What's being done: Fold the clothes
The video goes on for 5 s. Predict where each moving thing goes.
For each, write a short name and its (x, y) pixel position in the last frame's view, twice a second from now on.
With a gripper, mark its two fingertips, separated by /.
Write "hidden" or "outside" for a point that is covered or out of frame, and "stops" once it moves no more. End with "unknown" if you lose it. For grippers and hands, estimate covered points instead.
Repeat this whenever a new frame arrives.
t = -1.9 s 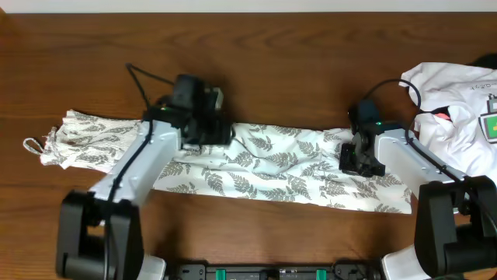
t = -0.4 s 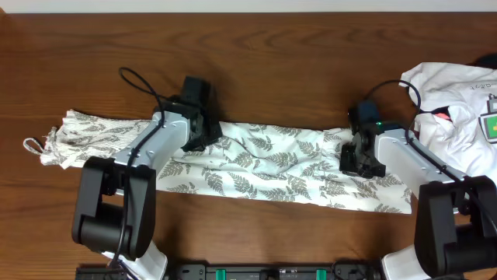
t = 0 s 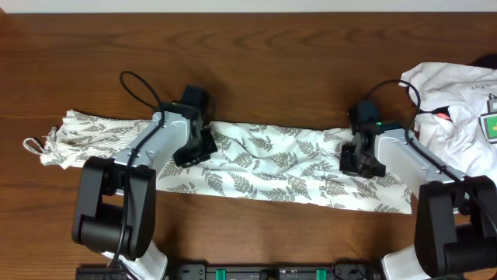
robot's left gripper: (202, 158)/(205, 157) (206, 145)/(221, 139) (222, 135)/(235, 129) (220, 132)/(232, 125) (215, 134)/(227, 126) (218, 133)/(223, 129) (214, 153)/(215, 153) (199, 168)/(207, 164) (195, 146)/(202, 143) (198, 133)/(203, 132) (189, 147)/(195, 146)

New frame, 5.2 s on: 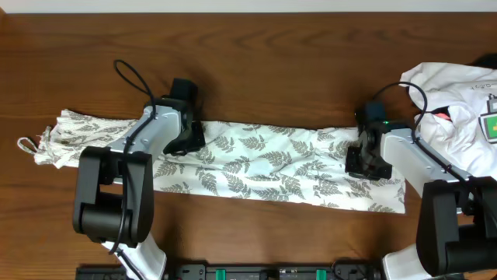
white fern-print dress: (235, 159) (235, 159) (235, 159) (235, 159) (235, 159) (235, 159) (235, 159) (235, 159) (235, 159) (253, 149) (259, 146)
robot's left gripper: (186, 147)/(193, 145) (185, 146)/(193, 144) (185, 146)/(193, 144) (185, 146)/(193, 144) (181, 150)/(192, 148) (125, 131)/(143, 122) (60, 146)/(76, 125) (58, 165)/(68, 143) (64, 161)/(73, 139) (68, 158)/(77, 137) (72, 156)/(81, 135)
robot's right gripper: (358, 174)/(364, 175) (371, 172)/(388, 179) (388, 168)/(409, 186) (381, 161)/(401, 181) (381, 162)/(401, 181) (389, 137)/(413, 150) (302, 143)/(323, 134) (281, 158)/(305, 145) (287, 167)/(312, 156) (304, 145)/(330, 138) (312, 137)/(339, 129)

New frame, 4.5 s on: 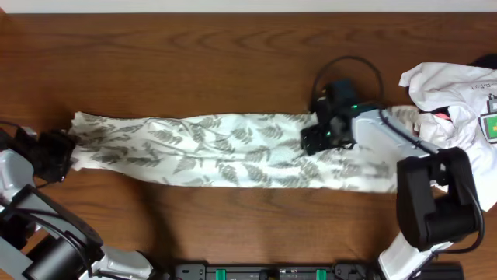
white fern-print dress: (253, 149) (259, 146) (264, 144) (267, 142) (267, 142) (264, 144) (256, 147) (233, 148) (210, 148) (202, 148) (216, 147)
robot's left gripper: (68, 158)/(77, 137) (72, 156)/(81, 135) (48, 158)/(62, 137) (65, 146)/(82, 130) (66, 151)/(84, 136) (86, 146)/(93, 140) (85, 148)/(86, 148) (41, 141)/(41, 140) outside (33, 99)/(34, 99) (107, 106)/(108, 106)
robot's right gripper: (304, 145)/(330, 138) (312, 137)/(339, 129) (312, 139)/(339, 130) (312, 140)/(339, 131) (312, 140)/(339, 131) (312, 140)/(339, 131) (313, 142)/(339, 133) (314, 120)/(343, 110) (320, 119)/(350, 112) (318, 117)/(348, 114) (316, 117)/(346, 115)

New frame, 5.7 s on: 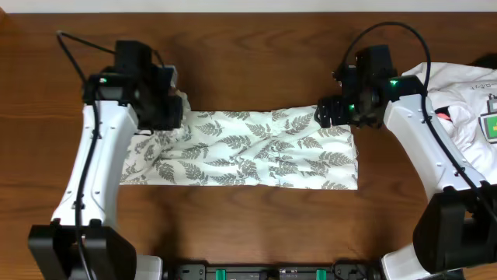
robot's left gripper: (176, 120)/(177, 120) (186, 132)/(193, 133) (187, 127)/(199, 129) (163, 121)/(170, 121) (183, 129)/(188, 128) (190, 121)/(196, 120) (158, 118)/(183, 118) (143, 123)/(169, 120) stops
robot's right gripper: (316, 117)/(346, 115) (316, 117)/(346, 115) (315, 117)/(346, 115) (319, 122)/(344, 121) (319, 124)/(345, 122) (322, 126)/(352, 125) (348, 144)/(380, 149) (335, 160)/(363, 164) (334, 150)/(361, 153) (322, 144)/(344, 145) (331, 145)/(331, 145)

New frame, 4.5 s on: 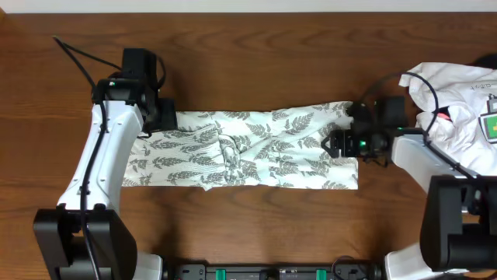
white fern-print dress: (238, 148) (242, 147) (258, 146) (283, 145) (274, 143) (249, 145) (245, 146) stops
robot's left gripper: (143, 123)/(169, 120) (143, 123)/(169, 120) (143, 124)/(169, 120) (143, 124)/(169, 121) (143, 124)/(169, 121) (143, 124)/(169, 121) (143, 124)/(169, 121) (143, 124)/(169, 121) (143, 124)/(169, 121) (143, 124)/(169, 121) (156, 126)/(181, 122)
robot's right gripper: (322, 144)/(344, 145) (331, 145)/(331, 145) (355, 146)/(355, 146) (386, 125)/(386, 125) (330, 120)/(330, 120) (278, 121)/(278, 121) (260, 131)/(260, 131) stops

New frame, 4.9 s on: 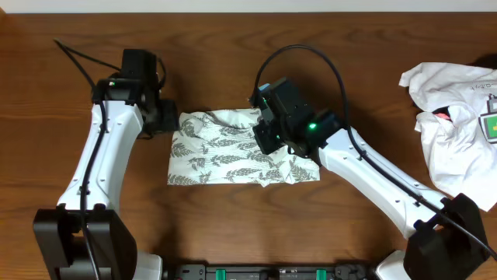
white fern-print dress: (244, 146) (244, 146) (244, 146) (244, 146) (247, 142) (253, 134) (253, 137) (249, 138) (240, 139) (233, 140) (238, 139)
robot's left gripper: (149, 125)/(175, 121) (185, 134)/(207, 131) (193, 148)/(214, 146) (193, 146)/(214, 145) (195, 148)/(216, 146) (168, 141)/(188, 135) (156, 142)/(176, 134) stops
robot's right gripper: (260, 132)/(260, 132) (261, 132)/(261, 132) (261, 132)/(261, 132) (261, 132)/(261, 132) (275, 127)/(275, 127) (332, 115)/(332, 115) (359, 126)/(359, 126) (350, 126)/(350, 126) (307, 146)/(307, 146) (291, 144)/(291, 144) (322, 127)/(322, 127)

